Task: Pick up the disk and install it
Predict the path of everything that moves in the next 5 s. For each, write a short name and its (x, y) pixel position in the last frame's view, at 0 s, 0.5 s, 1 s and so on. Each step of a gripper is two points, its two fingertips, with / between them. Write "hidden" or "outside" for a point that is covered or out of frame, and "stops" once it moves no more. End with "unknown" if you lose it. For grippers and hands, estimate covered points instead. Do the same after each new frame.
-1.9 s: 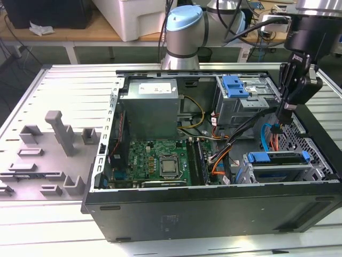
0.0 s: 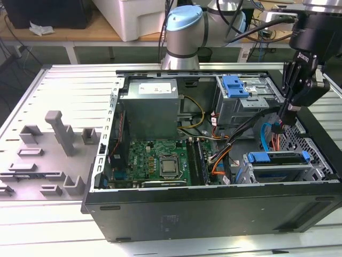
black SATA power connector: (286, 120) (287, 123) (288, 127) (288, 129) (288, 130) (288, 132) (289, 134) (289, 135) stops
gripper: (287, 116)/(288, 118) (288, 120)/(290, 121) (289, 123)/(290, 125) (289, 125)/(290, 127) (289, 127)/(290, 129) (289, 128)/(291, 130) (290, 130)/(292, 133) stops

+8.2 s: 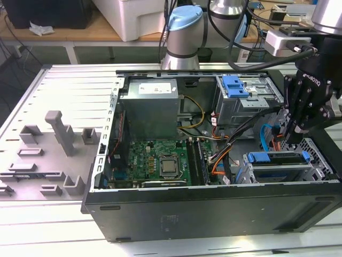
black SATA power connector: (291, 139) (291, 140) (291, 141) (291, 142) (291, 143) (291, 144) stops
gripper: (292, 135)/(294, 137) (292, 135)/(294, 137) (293, 136)/(294, 138) (292, 137)/(294, 140) (292, 138)/(293, 141) (291, 139)/(293, 142) stops

